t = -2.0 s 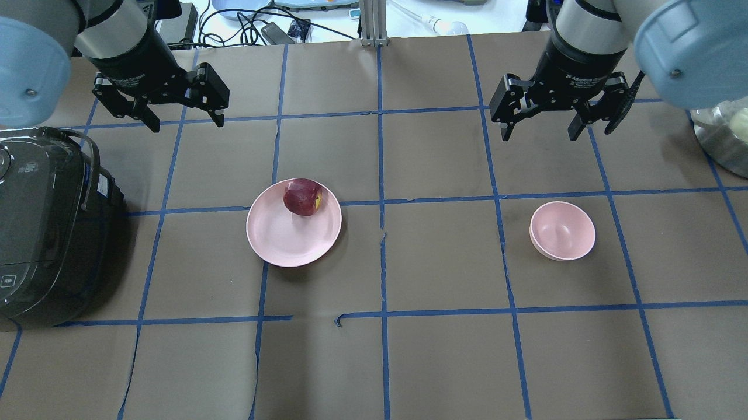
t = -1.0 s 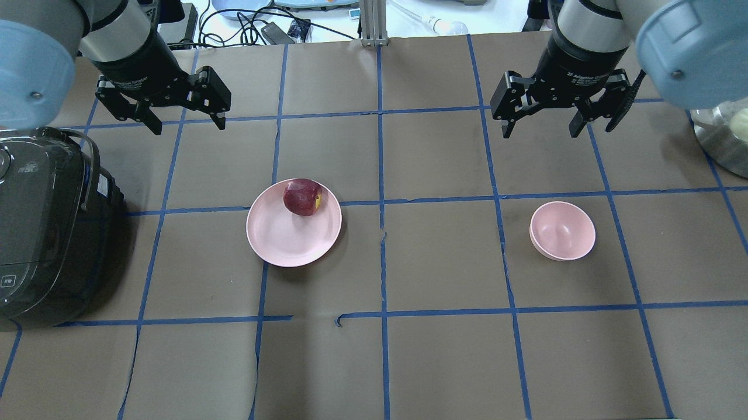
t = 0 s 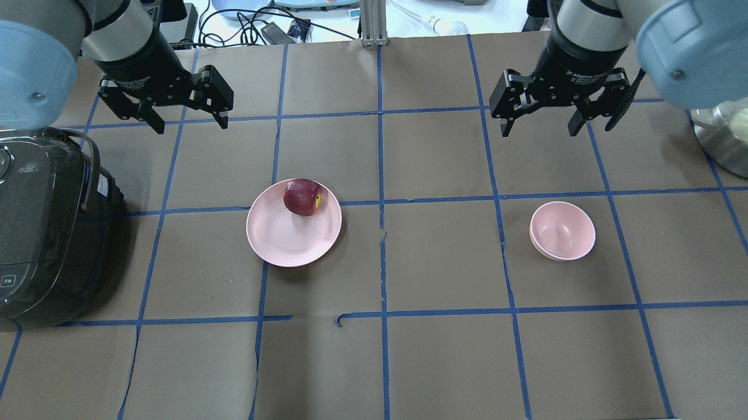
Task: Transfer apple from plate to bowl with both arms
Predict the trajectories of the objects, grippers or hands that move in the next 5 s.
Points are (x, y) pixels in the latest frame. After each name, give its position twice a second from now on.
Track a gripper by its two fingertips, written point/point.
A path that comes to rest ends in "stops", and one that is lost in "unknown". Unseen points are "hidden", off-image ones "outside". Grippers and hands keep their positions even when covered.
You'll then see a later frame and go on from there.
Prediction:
red apple: (303, 197) (303, 197) (303, 197) (303, 197) (303, 197) (303, 197) (303, 197) (303, 197) (303, 197) (305, 194) (296, 182)
small pink bowl: (562, 231) (562, 231) (562, 231) (562, 231) (562, 231) (562, 231) (562, 231) (562, 231) (562, 231) (560, 231) (530, 221)
robot's left gripper: (167, 130)/(225, 125) (167, 130)/(225, 125) (167, 130)/(225, 124) (168, 130)/(225, 124) (191, 133)/(245, 127) (245, 159)/(293, 158) (271, 183)/(314, 184) (280, 190)/(320, 191) (288, 200)/(327, 203) (292, 199)/(323, 202) (282, 184)/(314, 190)
robot's right gripper: (506, 132)/(568, 132) (506, 129)/(568, 129) (506, 130)/(568, 129) (508, 130)/(569, 130) (512, 133)/(573, 133) (558, 143)/(614, 149) (574, 192)/(622, 193) (579, 227)/(620, 224) (573, 231)/(612, 232) (576, 236)/(585, 237) (556, 234)/(558, 234)

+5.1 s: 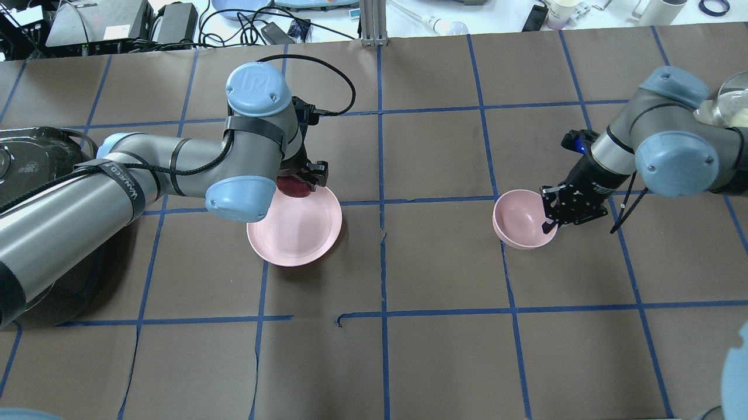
red apple: (294, 180) (296, 176) (322, 175) (350, 186) (377, 194) (410, 199) hidden (448, 229) (449, 235) stops
small pink bowl: (525, 219) (463, 223) (448, 230) stops
robot's left gripper: (280, 182)/(313, 187) (278, 178)/(313, 183) (306, 177)/(342, 180) (333, 189)/(369, 189) (358, 198)/(395, 196) (402, 207)/(439, 203) (424, 219)/(461, 217) (424, 227)/(460, 226) (421, 225)/(467, 225) (397, 203)/(445, 203) (289, 158)/(340, 157)
robot's right gripper: (545, 231)/(547, 232) (482, 229)/(484, 229) (470, 233)/(472, 233) (469, 237)/(475, 237) (480, 218)/(513, 216) (529, 175)/(577, 174) (556, 140)/(611, 139) (560, 135)/(617, 135) (560, 137)/(616, 137) (561, 134)/(618, 134) (553, 132)/(611, 134)

